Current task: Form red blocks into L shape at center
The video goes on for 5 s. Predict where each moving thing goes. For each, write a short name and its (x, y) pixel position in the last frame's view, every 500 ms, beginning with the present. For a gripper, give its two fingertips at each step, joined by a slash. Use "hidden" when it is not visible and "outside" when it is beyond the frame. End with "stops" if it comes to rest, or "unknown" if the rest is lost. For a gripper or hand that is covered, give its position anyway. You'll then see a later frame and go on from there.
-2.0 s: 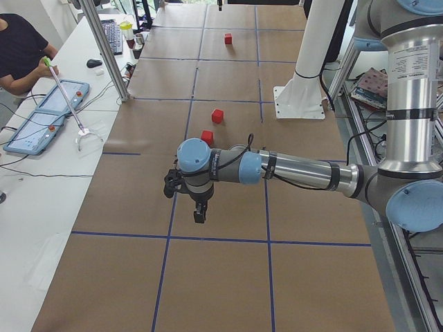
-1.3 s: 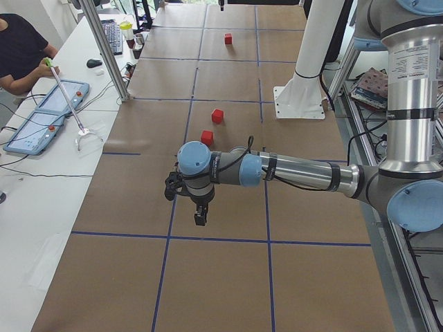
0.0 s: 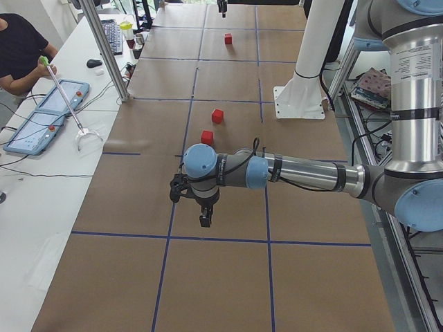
red cube block: (228, 39) (228, 39) (228, 39) (228, 39) (226, 41) (225, 42) (229, 61) (230, 79) (230, 90) (231, 94) (231, 97)
robot's right gripper: (224, 18)/(220, 13) (225, 30)/(222, 25) (228, 37)/(225, 32) (228, 39)/(225, 33) (228, 41)/(225, 36) (224, 44)/(223, 41) (228, 64)/(227, 61) (228, 78)/(229, 75) (227, 97)/(228, 92) (227, 101)/(228, 96) (229, 100)/(230, 95)

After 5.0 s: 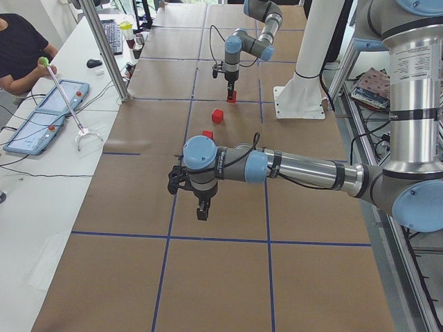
red cube block: (217, 116) (217, 116) (217, 116) (217, 116) hidden hidden hidden (217, 116) (217, 116) (218, 111) (220, 104)
robot's left gripper: (205, 216)/(210, 192) (205, 216)/(210, 193) (205, 216)/(210, 192) (201, 204)/(207, 182) (203, 161)/(212, 144) (212, 126)/(219, 112) (217, 119)/(222, 107) (216, 120)/(221, 109) (216, 120)/(220, 112) (213, 112)/(217, 106) (215, 104)/(217, 97)
robot's right gripper: (229, 100)/(230, 95) (229, 100)/(230, 94) (229, 99)/(229, 90) (225, 79)/(226, 71) (221, 63)/(223, 55) (221, 57)/(223, 50) stops

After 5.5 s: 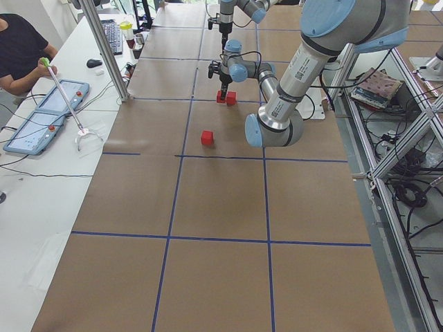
robot's left gripper: (222, 100)/(223, 94) (224, 100)/(224, 94) (224, 100)/(225, 94) (224, 100)/(225, 94) (224, 101)/(225, 92) (215, 97)/(217, 86) (202, 113)/(205, 101) (200, 131)/(205, 118) (198, 137)/(204, 125) (205, 139)/(208, 126) (205, 144)/(208, 131)

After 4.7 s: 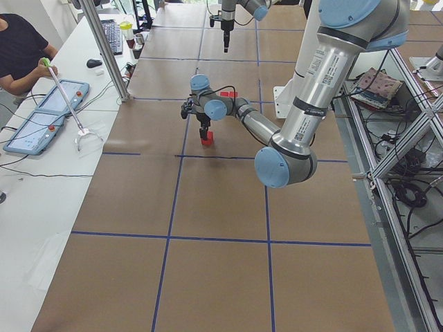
red cube block: (207, 138) (205, 134) (203, 130) (207, 121) (214, 110) (219, 105) (222, 104) stops
robot's left gripper: (206, 140)/(209, 127) (204, 145)/(207, 133) (203, 141)/(205, 133) (202, 123)/(199, 116) (216, 111)/(208, 108) (226, 108)/(217, 107) (227, 107)/(218, 106) stops

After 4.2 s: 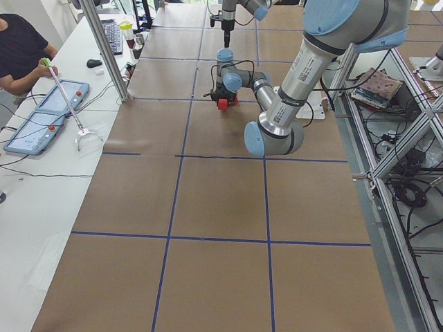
robot's left gripper: (227, 107)/(218, 106) (228, 106)/(219, 105) (228, 106)/(219, 105) (229, 105)/(219, 105) (232, 103)/(217, 102) (231, 96)/(216, 94) (226, 98)/(211, 93) (222, 122)/(209, 112) (212, 163)/(206, 147) (201, 207)/(202, 187) (195, 225)/(198, 202)
robot's right gripper: (225, 53)/(225, 46) (226, 53)/(225, 46) (226, 53)/(226, 46) (226, 53)/(226, 46) (226, 53)/(226, 46) (226, 52)/(226, 45) (220, 38)/(220, 32) (215, 20)/(215, 15) (213, 9)/(212, 4) stops

